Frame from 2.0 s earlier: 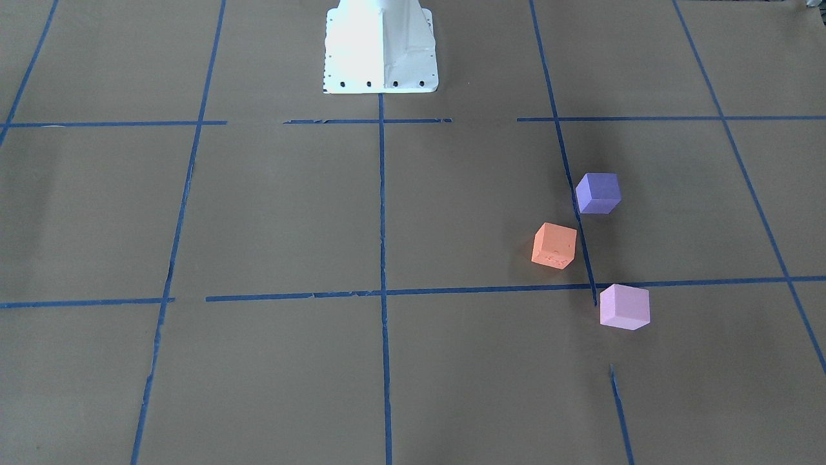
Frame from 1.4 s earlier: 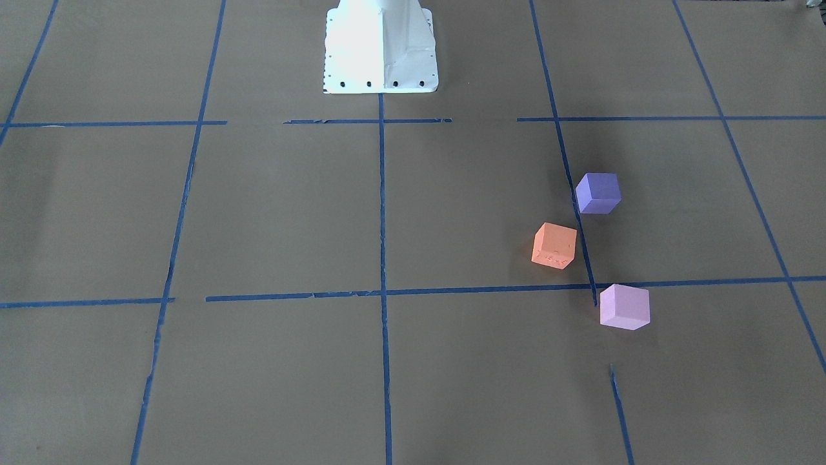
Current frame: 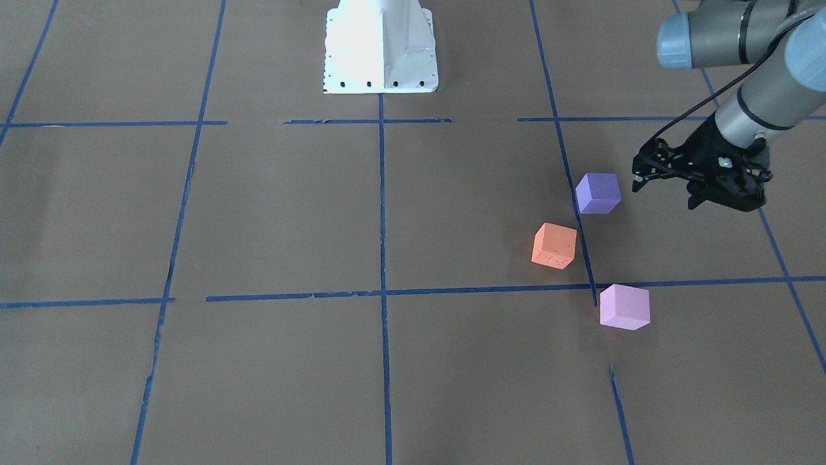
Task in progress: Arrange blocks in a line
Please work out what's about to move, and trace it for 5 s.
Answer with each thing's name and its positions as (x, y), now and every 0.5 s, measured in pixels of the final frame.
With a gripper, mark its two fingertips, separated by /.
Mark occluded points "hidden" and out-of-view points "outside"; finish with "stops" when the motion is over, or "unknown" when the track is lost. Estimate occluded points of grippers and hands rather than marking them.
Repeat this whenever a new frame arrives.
orange block: (554, 245) (554, 245) (554, 245) (554, 246) (554, 246) (556, 248) (559, 251) (563, 253) (603, 231) (654, 216) (650, 226)
robot's left gripper: (686, 205)/(635, 189) (632, 217)/(585, 203) (595, 227)/(551, 214) (581, 240)/(538, 228) (582, 248)/(539, 237) (573, 247)/(531, 237) (570, 246)/(531, 237) (574, 250)/(547, 244) (614, 224)/(583, 219) (665, 211)/(632, 206) (675, 212)/(645, 209)

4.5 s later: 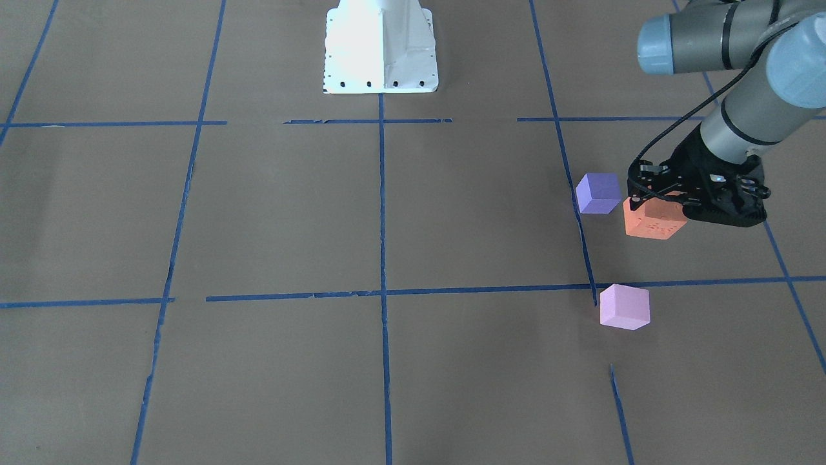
orange block: (654, 216) (650, 226) (646, 235) (639, 242) (632, 248) (627, 247) (623, 246) (618, 245) stops
robot's left gripper: (664, 211)/(631, 207) (675, 212)/(646, 208) (663, 231)/(635, 228) (640, 237)/(615, 234) (640, 244)/(615, 241) (630, 242)/(605, 239) (626, 242)/(602, 239) (626, 242)/(601, 239) (636, 241)/(596, 237) (637, 244)/(596, 239) (657, 250)/(616, 245)

